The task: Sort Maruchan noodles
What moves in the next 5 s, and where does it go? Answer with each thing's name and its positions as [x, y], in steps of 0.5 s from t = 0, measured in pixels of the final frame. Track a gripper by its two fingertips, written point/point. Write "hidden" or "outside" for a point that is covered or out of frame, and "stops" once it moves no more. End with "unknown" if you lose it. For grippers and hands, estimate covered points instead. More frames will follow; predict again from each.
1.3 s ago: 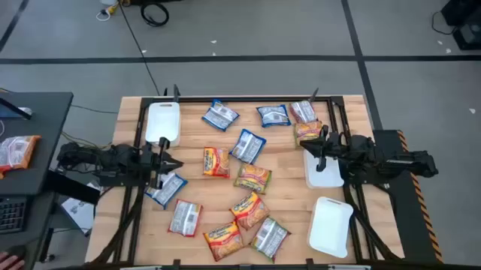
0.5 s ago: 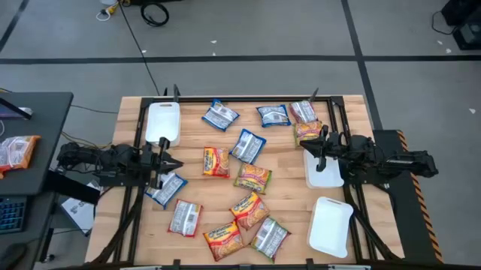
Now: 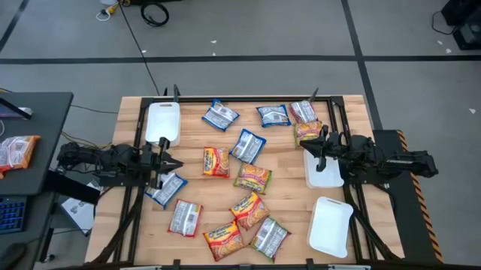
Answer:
blue noodle packet: [165, 188] [165, 188] [165, 188] [165, 188] [165, 188] [165, 188] [165, 188] [164, 188] [164, 187] [179, 167] [189, 149]
robot's left gripper: [184, 164]/[184, 165] [184, 163]/[184, 165] [183, 174]/[182, 174] [194, 156]/[194, 156] [173, 167]/[174, 167] [168, 182]/[171, 185] [168, 194]/[175, 199] [167, 190]/[173, 194] [171, 191]/[177, 195] [180, 183]/[181, 183] [192, 138]/[193, 138]
robot's right gripper: [299, 143]/[299, 141] [299, 143]/[299, 141] [299, 143]/[299, 141] [299, 143]/[299, 141] [300, 142]/[300, 141] [310, 123]/[310, 122] [299, 127]/[299, 126] [294, 128]/[294, 127] [294, 128]/[294, 127] [293, 129]/[294, 128] [291, 133]/[292, 132]

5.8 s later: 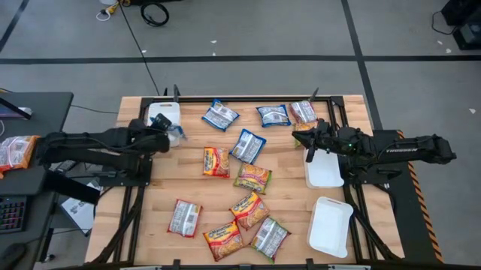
blue noodle packet: [171, 132] [164, 126] [164, 130] [169, 126] [168, 112] stops
robot's left gripper: [164, 125]/[164, 124] [155, 119]/[156, 118] [162, 128]/[162, 127] [169, 125]/[169, 124] [158, 111]/[158, 111] [154, 112]/[154, 111] [161, 106]/[161, 105] [165, 106]/[166, 98] [159, 94]/[160, 85] [183, 84]/[186, 77] [215, 88]/[223, 84]

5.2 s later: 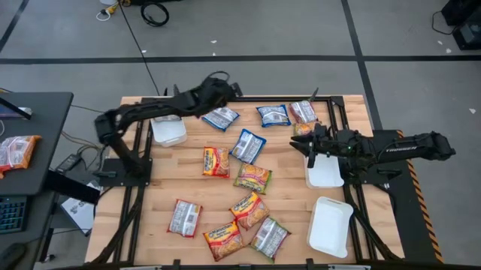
blue noodle packet: [220, 115] [220, 116] [221, 117] [228, 119] [236, 122] [230, 125] [210, 128] [203, 110] [209, 95] [222, 94] [221, 93]
robot's left gripper: [229, 98]/[237, 94] [230, 111]/[241, 113] [221, 109]/[229, 117] [226, 123]/[231, 127] [236, 125]/[236, 125] [230, 125]/[230, 125] [207, 128]/[208, 128] [190, 108]/[190, 108] [210, 92]/[210, 91] [219, 94]/[219, 94] [220, 95]/[219, 94]
robot's right gripper: [289, 143]/[291, 138] [289, 145]/[291, 140] [290, 143]/[291, 139] [289, 144]/[291, 140] [289, 145]/[290, 141] [288, 145]/[289, 141] [288, 144]/[289, 140] [285, 143]/[287, 139] [259, 126]/[263, 118] [235, 121]/[243, 105] [225, 111]/[230, 103]

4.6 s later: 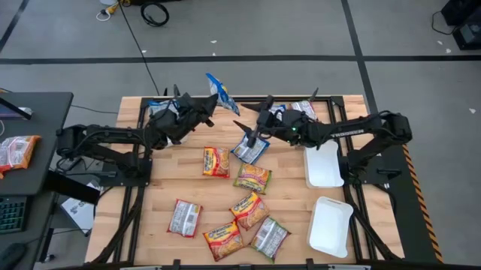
blue noodle packet: [222, 94] [221, 93] [233, 97] [253, 131] [259, 145] [257, 148] [250, 143] [220, 131] [190, 120] [171, 113] [168, 113]
robot's left gripper: [220, 95]/[219, 94] [220, 95]/[220, 95] [222, 89]/[220, 87] [238, 106]/[246, 115] [262, 137]/[265, 149] [261, 143]/[264, 154] [245, 135]/[245, 138] [185, 117]/[187, 119] [178, 116]/[179, 118] [171, 109]/[173, 111] [169, 107]/[174, 111]
robot's right gripper: [233, 120]/[240, 104] [227, 106]/[231, 100] [242, 104]/[243, 102] [268, 136]/[268, 134] [270, 149]/[269, 147] [266, 149]/[266, 147] [266, 138]/[266, 130] [274, 137]/[275, 126] [259, 148]/[261, 138] [252, 161]/[256, 152] [247, 162]/[252, 153]

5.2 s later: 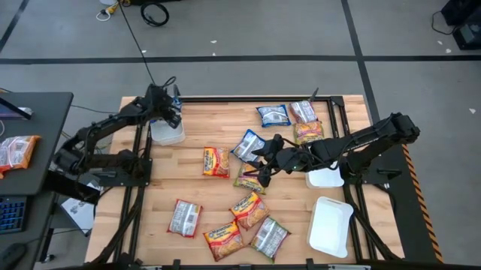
blue noodle packet: [250, 147] [250, 147] [250, 147] [250, 147] [250, 147] [250, 147] [249, 147] [247, 147] [241, 144] [235, 142] [234, 142]
robot's left gripper: [168, 109]/[173, 113] [164, 101]/[170, 106] [164, 108]/[164, 109] [173, 100]/[173, 100] [164, 99]/[165, 101] [159, 98]/[164, 104] [185, 118]/[190, 123] [214, 136]/[218, 143] [214, 134]/[218, 140] [235, 148]/[240, 156] [233, 147]/[238, 158]
robot's right gripper: [247, 162]/[252, 153] [249, 163]/[253, 154] [250, 164]/[254, 155] [251, 164]/[255, 155] [253, 169]/[257, 160] [270, 166]/[272, 156] [274, 159]/[274, 149] [260, 157]/[261, 148] [246, 134]/[247, 125] [279, 116]/[282, 106] [288, 121]/[291, 111]

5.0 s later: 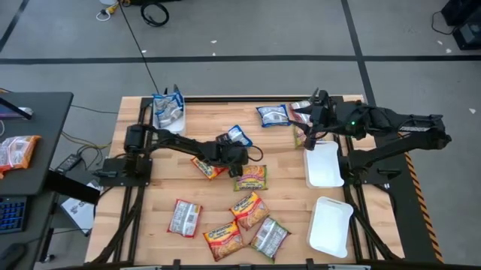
blue noodle packet: [234, 142] [229, 137] [208, 120] [169, 102] [168, 105] [166, 108] [163, 114] stops
robot's left gripper: [233, 147]/[238, 158] [228, 145]/[229, 145] [208, 116]/[209, 116] [169, 103]/[169, 103] [173, 105]/[174, 104] [167, 107]/[167, 106] [157, 114]/[158, 113] [159, 115]/[159, 114] [159, 106]/[159, 105] [161, 110]/[162, 109] [165, 114]/[167, 111]
robot's right gripper: [288, 121]/[291, 111] [286, 124]/[288, 114] [288, 131]/[290, 122] [284, 137]/[286, 127] [284, 139]/[286, 130] [285, 134]/[288, 126] [285, 136]/[288, 128] [284, 139]/[287, 131] [276, 139]/[279, 131] [270, 147]/[273, 139] [270, 148]/[273, 140]

